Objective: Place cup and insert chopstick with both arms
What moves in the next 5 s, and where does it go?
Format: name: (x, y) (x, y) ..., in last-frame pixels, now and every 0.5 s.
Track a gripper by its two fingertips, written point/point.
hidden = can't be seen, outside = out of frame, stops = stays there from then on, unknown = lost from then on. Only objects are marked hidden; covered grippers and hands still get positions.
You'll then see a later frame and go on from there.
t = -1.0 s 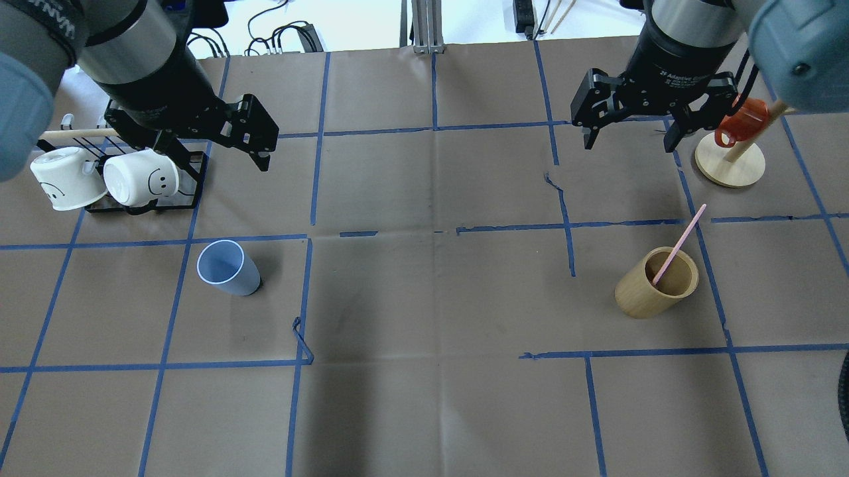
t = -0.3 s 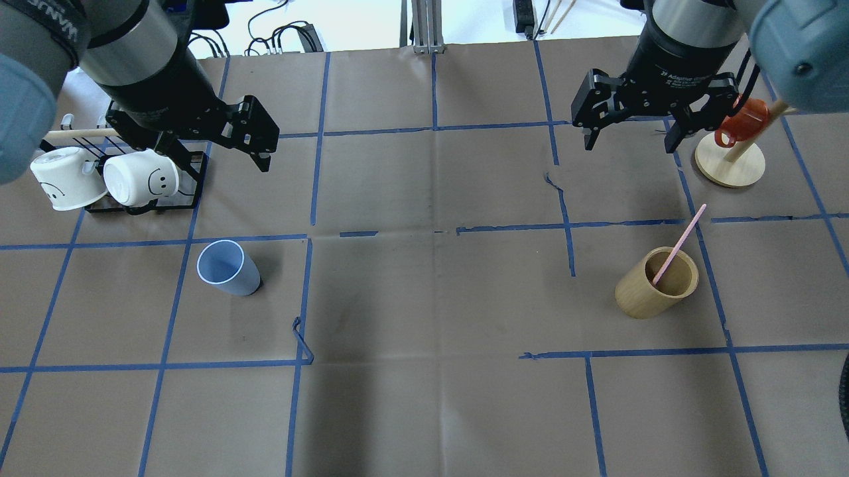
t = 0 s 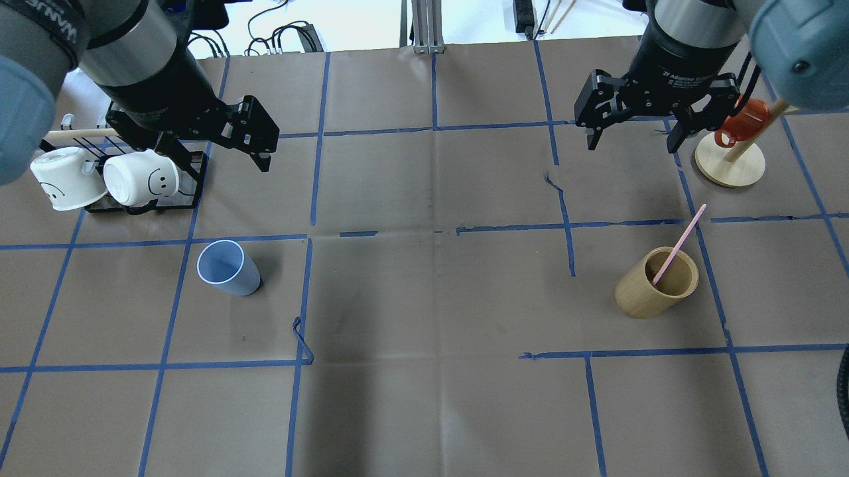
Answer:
light blue cup: (229, 268) (229, 268) (229, 268) (229, 268) (235, 263) (253, 250) (326, 224) (399, 214) (430, 212) stops
pink chopstick: (675, 249) (675, 249) (675, 249) (675, 249) (675, 250) (675, 251) (679, 256) (694, 234) (700, 199) (685, 187) (653, 180)
robot's left gripper: (193, 163)/(265, 164) (184, 169)/(253, 170) (192, 215)/(248, 217) (227, 253)/(275, 255) (247, 264)/(269, 265) (262, 250)/(264, 250) (344, 214)/(347, 214) (431, 201)/(434, 200) (448, 214)/(456, 212) (419, 200)/(462, 191) (331, 176)/(393, 172)
robot's right gripper: (594, 144)/(667, 148) (647, 147)/(718, 148) (672, 183)/(737, 186) (655, 217)/(714, 221) (659, 221)/(719, 224) (667, 225)/(709, 227) (686, 224)/(692, 224) (709, 187)/(714, 187) (726, 128)/(731, 128) (708, 125)/(713, 125) (663, 121)/(668, 121)

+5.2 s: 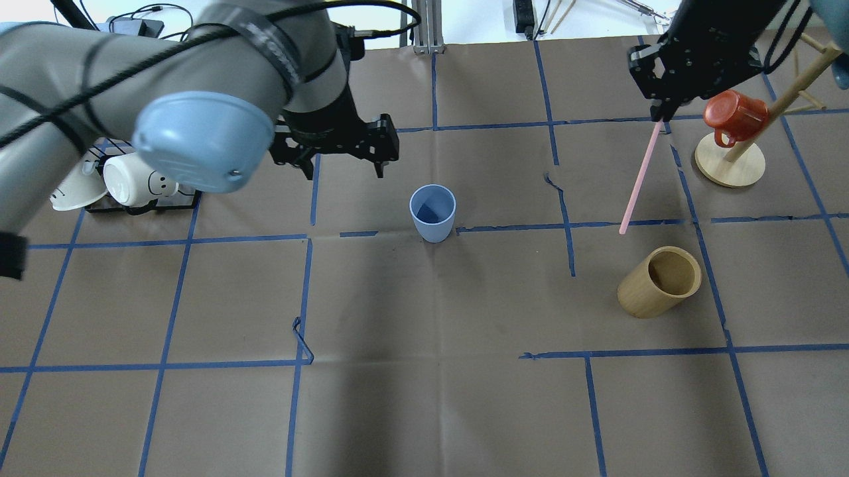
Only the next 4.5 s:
pink chopstick: (641, 176) (561, 141) (469, 126) (437, 145) (434, 160) (432, 175) stops
robot's left gripper: (294, 169)/(359, 169) (205, 172)/(277, 173) (194, 176)/(267, 176) stops
robot's right gripper: (644, 108)/(648, 109) (559, 73)/(564, 73) (465, 67)/(470, 67) (440, 98)/(443, 99) (437, 131)/(440, 131) (431, 142)/(435, 143) (425, 147)/(443, 149) (427, 117)/(481, 124) (515, 110)/(580, 114) (577, 149)/(647, 154)

